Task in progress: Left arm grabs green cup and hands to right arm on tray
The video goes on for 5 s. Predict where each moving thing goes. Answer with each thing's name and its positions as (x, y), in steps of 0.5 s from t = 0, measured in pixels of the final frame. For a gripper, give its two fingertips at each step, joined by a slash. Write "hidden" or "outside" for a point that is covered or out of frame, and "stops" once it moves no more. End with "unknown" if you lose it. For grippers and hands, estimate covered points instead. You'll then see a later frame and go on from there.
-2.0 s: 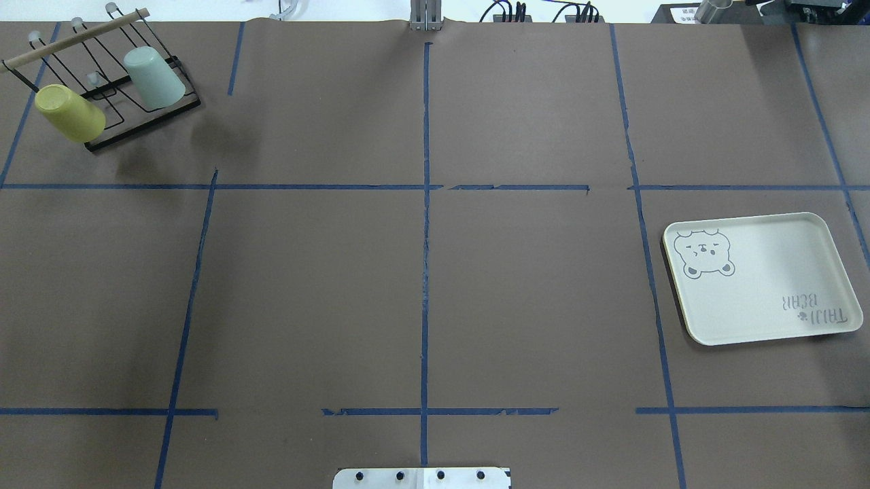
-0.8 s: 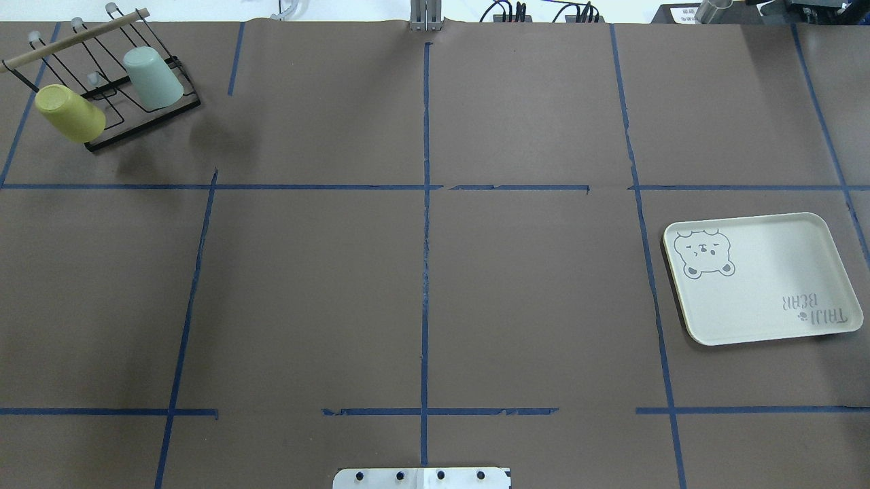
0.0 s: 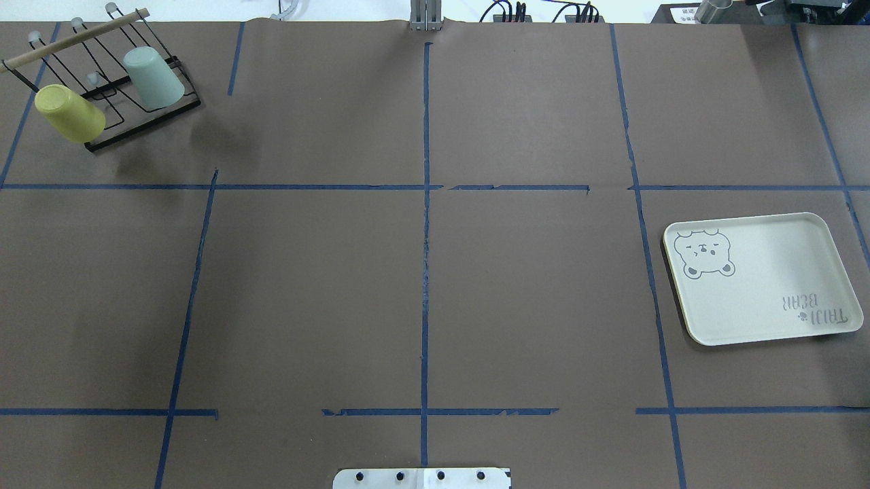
pale green cup: (154, 77) (154, 77) (154, 77) (154, 77) (154, 77) (154, 77) (154, 77) (154, 77) (154, 77) (154, 77) (132, 64)
robot's left gripper: outside outside (22, 76)/(79, 82) (73, 54)/(127, 59) (108, 57)/(160, 60) (117, 65)/(168, 69) (117, 70)/(167, 74) (118, 71)/(167, 75) (122, 69)/(171, 72) (128, 69)/(172, 73) (119, 55)/(154, 58)

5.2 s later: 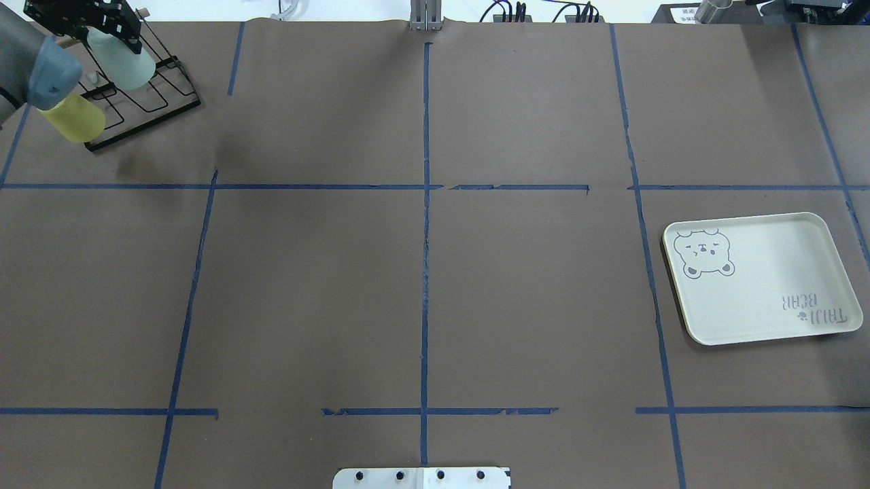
pale green cup: (121, 57) (110, 44) (189, 103) (309, 174) (396, 202) (443, 221) (446, 226) (449, 235) (457, 257) (463, 266) (465, 273)
robot's left gripper: (102, 49)/(139, 50) (86, 31)/(126, 32) (169, 97)/(207, 91) (290, 175)/(324, 161) (378, 205)/(406, 183) (426, 229)/(445, 199) (434, 240)/(444, 204) (439, 250)/(446, 210) (450, 271)/(455, 230) (455, 282)/(460, 240) (458, 287)/(463, 246)
robot's right gripper: outside outside outside (828, 251)/(861, 241) (683, 220)/(717, 228) (571, 211)/(595, 243) (572, 210)/(573, 258) (540, 203)/(533, 259) (532, 204)/(524, 261) (513, 219)/(506, 275) (495, 228)/(490, 279)

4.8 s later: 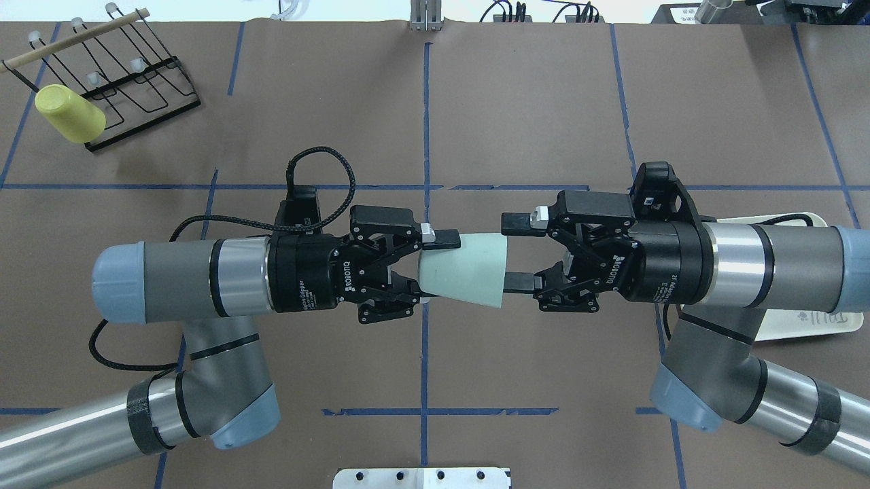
pale green cup: (464, 269) (467, 279) (470, 284) (483, 286) (529, 260) (613, 188) (696, 161) (766, 188) (804, 225) (823, 230) (804, 254)
robot's left gripper: (456, 284)/(461, 242) (460, 292)/(465, 250) (461, 295)/(466, 254) (451, 297)/(456, 237) (440, 287)/(443, 230) (433, 281)/(436, 224) (417, 253)/(436, 208) (373, 228)/(413, 199) (312, 204)/(365, 186) (257, 177)/(315, 169) (199, 178)/(263, 179)
robot's right gripper: (502, 226)/(496, 279) (487, 232)/(482, 277) (479, 256)/(478, 264) (488, 265)/(488, 267) (538, 236)/(538, 237) (626, 155)/(626, 156) (695, 146)/(695, 147) (764, 176)/(765, 177) (793, 225)/(794, 225) (806, 231)/(807, 231) (785, 258)/(786, 257)

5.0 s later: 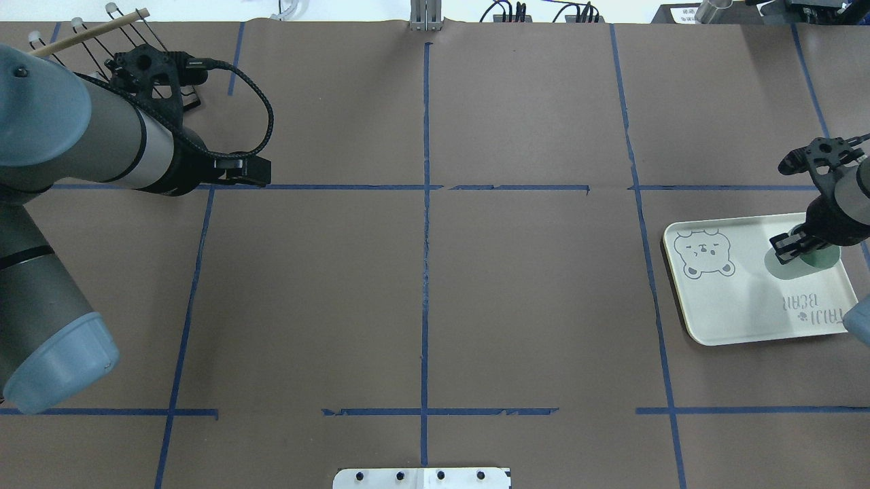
pale green cup: (802, 257) (786, 262) (776, 264) stops
robot's left gripper: (198, 178)/(262, 179) (196, 181)/(260, 181) (198, 182)/(261, 183) (199, 182)/(262, 183) (193, 182)/(256, 185) (121, 196)/(183, 213) outside/(23, 235) outside outside outside outside
robot's right gripper: (782, 258)/(783, 258) (765, 266)/(767, 265) (755, 267)/(756, 267) (740, 266)/(765, 258) (764, 232)/(820, 217) outside outside outside outside outside outside

